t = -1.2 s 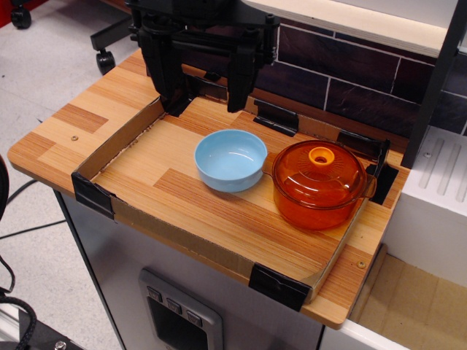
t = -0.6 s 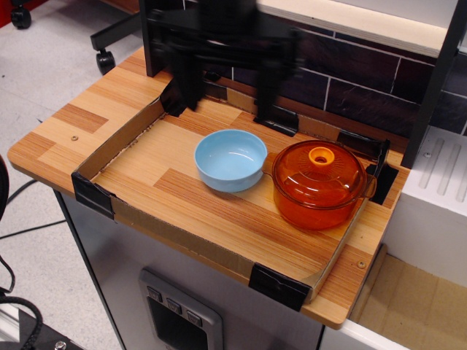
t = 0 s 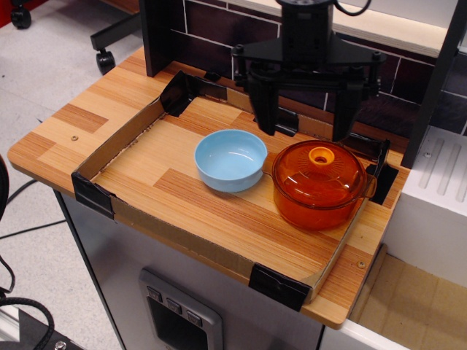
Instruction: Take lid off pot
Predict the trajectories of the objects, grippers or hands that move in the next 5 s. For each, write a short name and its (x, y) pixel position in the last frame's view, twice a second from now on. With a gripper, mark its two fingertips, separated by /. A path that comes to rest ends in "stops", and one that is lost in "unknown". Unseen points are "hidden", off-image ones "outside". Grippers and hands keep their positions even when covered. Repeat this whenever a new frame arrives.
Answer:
transparent orange lid: (320, 174) (320, 174) (320, 174) (320, 174) (321, 151) (291, 144) (241, 151) (191, 157) (157, 157) (149, 146) (150, 138)
black robot gripper: (269, 133)/(338, 140) (286, 138)/(352, 144) (291, 158)/(354, 167) (300, 167)/(341, 173) (303, 145)/(337, 148) (272, 137)/(306, 140) (222, 143)/(252, 147) (171, 149)/(199, 153) (137, 149)/(163, 153) (127, 139)/(152, 142) (126, 128)/(155, 133)

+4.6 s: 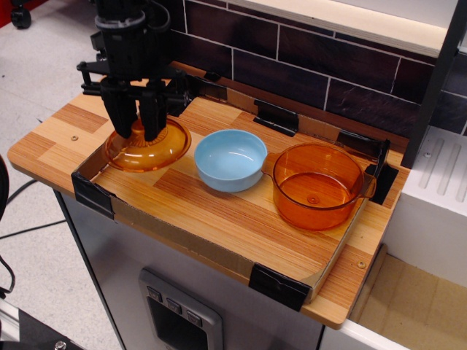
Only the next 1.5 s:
transparent orange lid: (147, 144) (151, 137) (161, 157) (166, 168)
black robot gripper: (125, 137)/(150, 140) (126, 126)/(156, 131) (119, 130)/(162, 137) (111, 109)/(164, 116)

